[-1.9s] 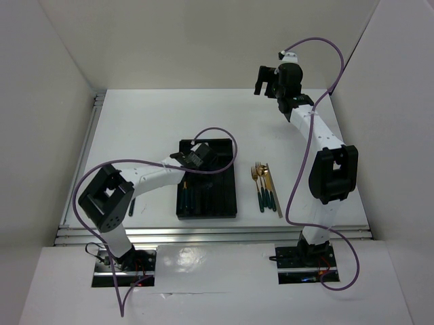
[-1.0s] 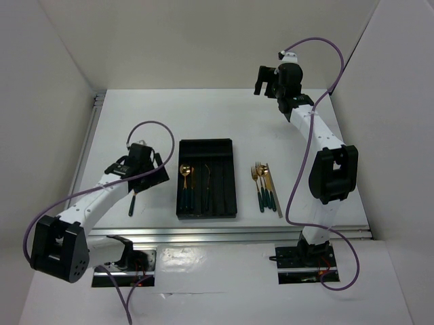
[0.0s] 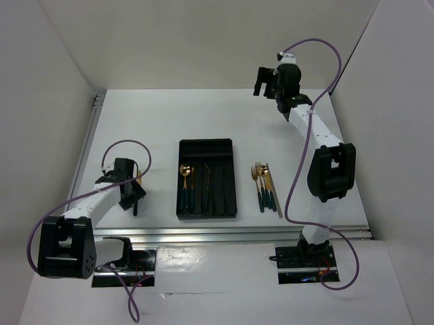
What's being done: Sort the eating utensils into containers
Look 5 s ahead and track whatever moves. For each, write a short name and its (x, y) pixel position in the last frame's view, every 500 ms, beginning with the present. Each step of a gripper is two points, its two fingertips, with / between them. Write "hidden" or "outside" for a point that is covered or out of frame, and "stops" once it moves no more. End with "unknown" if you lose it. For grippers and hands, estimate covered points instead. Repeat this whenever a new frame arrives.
gold knife with green handle: (137, 193) (142, 186) (158, 173) (184, 177) (196, 181) (197, 185) (197, 189) stops
robot's left gripper: (132, 205)/(142, 197) (146, 192)/(146, 192) (159, 179)/(159, 179) (188, 182)/(188, 182) (196, 181)/(196, 181) (195, 189)/(195, 189) (192, 189)/(197, 188) (183, 173)/(199, 171) (159, 171)/(179, 167) (156, 180)/(176, 175) (159, 181)/(179, 177)
robot's right gripper: (256, 86)/(277, 88) (256, 86)/(277, 88) (256, 86)/(277, 88) (256, 86)/(277, 88) (256, 86)/(277, 88) (256, 86)/(277, 88) (256, 86)/(277, 88) (255, 86)/(276, 88) (254, 84)/(275, 86) (251, 85)/(272, 85) (248, 94)/(268, 97)

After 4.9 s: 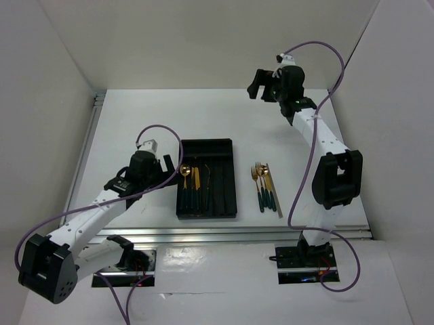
gold fork with green handle: (258, 190) (258, 190) (258, 190) (258, 190) (258, 190) (258, 190) (258, 190) (258, 190) (257, 189) (254, 187) (249, 185)
robot's right gripper: (248, 89)/(268, 91) (254, 123)/(274, 129) (262, 131)/(281, 137) (264, 134)/(284, 141) (268, 146)/(284, 153) (258, 168)/(269, 171) (255, 175)/(263, 177) (254, 180)/(261, 181) (254, 185)/(260, 186) (255, 183)/(255, 183) (252, 169)/(252, 169)

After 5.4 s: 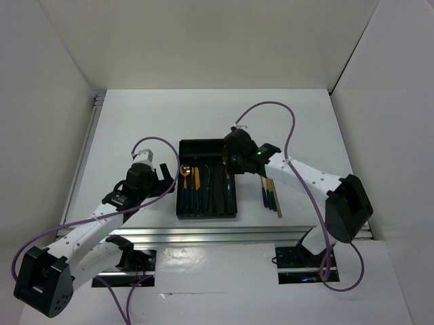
gold fork with green handle: (227, 179) (213, 180) (208, 181) (205, 185) (204, 189) stops
gold fork with green handle: (262, 184) (262, 184) (262, 184) (262, 184) (262, 184) (262, 184) (262, 184) (262, 184) (260, 183) (257, 180) (237, 168)
robot's right gripper: (228, 170)/(228, 170) (213, 173)/(213, 173) (209, 178)/(209, 178) (206, 179)/(206, 179) (200, 176)/(208, 177) (239, 161)/(251, 164) (260, 180)/(269, 183) (258, 181)/(266, 183) (258, 184)/(263, 185) (258, 179)/(258, 179) (232, 166)/(232, 166)

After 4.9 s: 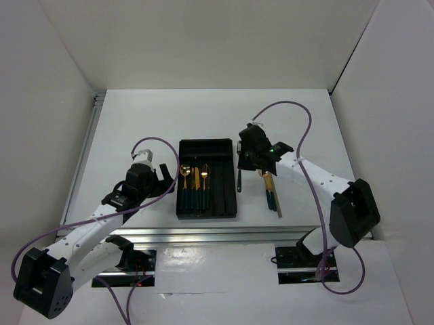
gold fork with green handle: (239, 167) (226, 173) (213, 179) (205, 184) stops
robot's right gripper: (240, 166)/(240, 166) (215, 182)/(215, 182) (207, 180)/(207, 180) (206, 183)/(208, 183) (202, 179)/(212, 180) (253, 164)/(264, 169) (263, 187)/(272, 190) (263, 189)/(270, 191) (260, 181)/(268, 184) (258, 190)/(267, 192) (258, 191)/(267, 193)

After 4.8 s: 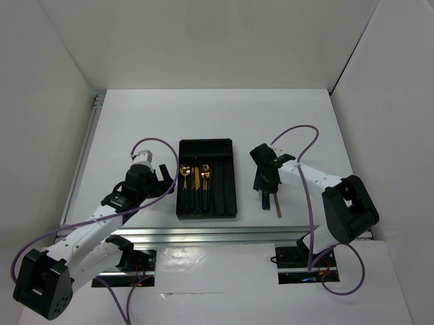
gold spoon with green handle: (264, 188) (262, 186) (257, 184) (215, 164) (190, 169) (188, 179) (186, 180) stops
robot's left gripper: (154, 186)/(174, 182) (154, 186)/(174, 182) (154, 186)/(174, 182) (150, 185)/(171, 180) (145, 187)/(166, 180) stops
robot's right gripper: (258, 190)/(267, 192) (260, 192)/(263, 193) (254, 189)/(257, 190) (209, 169)/(212, 169) (189, 174)/(191, 174) (188, 183)/(191, 184) (183, 185)/(185, 185) (182, 186)/(187, 187) (185, 181)/(196, 182) (250, 166)/(262, 172) (267, 190)/(277, 194)

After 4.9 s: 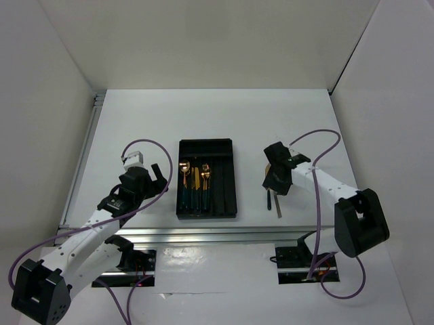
gold knife with green handle: (268, 187) (268, 187) (270, 185) (258, 170) (223, 178) (198, 185) (194, 185) (193, 186) stops
robot's right gripper: (268, 188)/(278, 193) (266, 194)/(274, 197) (267, 196)/(269, 197) (258, 188)/(260, 189) (216, 177)/(219, 177) (199, 187)/(202, 188) (196, 191)/(199, 192) (190, 188)/(196, 189) (196, 186)/(203, 187) (245, 164)/(257, 169) (267, 186)/(278, 190)

